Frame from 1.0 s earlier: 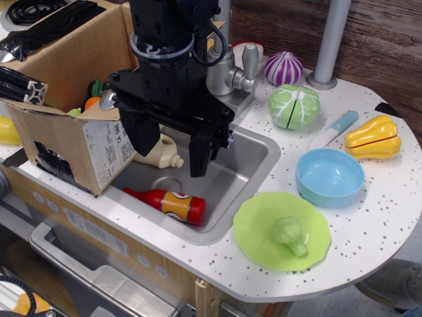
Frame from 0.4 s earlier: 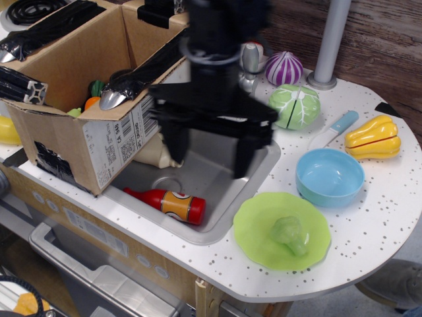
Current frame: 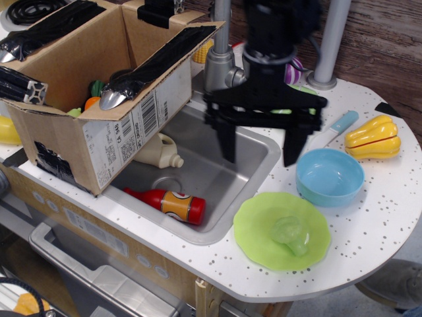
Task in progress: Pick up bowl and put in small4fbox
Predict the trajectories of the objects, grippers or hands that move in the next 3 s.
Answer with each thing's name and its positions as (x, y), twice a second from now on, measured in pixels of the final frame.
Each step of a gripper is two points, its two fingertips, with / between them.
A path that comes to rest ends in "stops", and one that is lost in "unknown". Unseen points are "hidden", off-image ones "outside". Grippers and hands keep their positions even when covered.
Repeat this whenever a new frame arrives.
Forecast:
light blue bowl: (330, 177) (330, 177) (330, 178) (332, 180) (334, 182) (276, 93) (188, 15)
black robot gripper: (230, 162)/(289, 166) (269, 170)/(324, 169) (291, 176)/(338, 174) (295, 177)/(323, 177) (299, 178)/(309, 180) (232, 77)/(242, 79) (179, 5)/(189, 7)

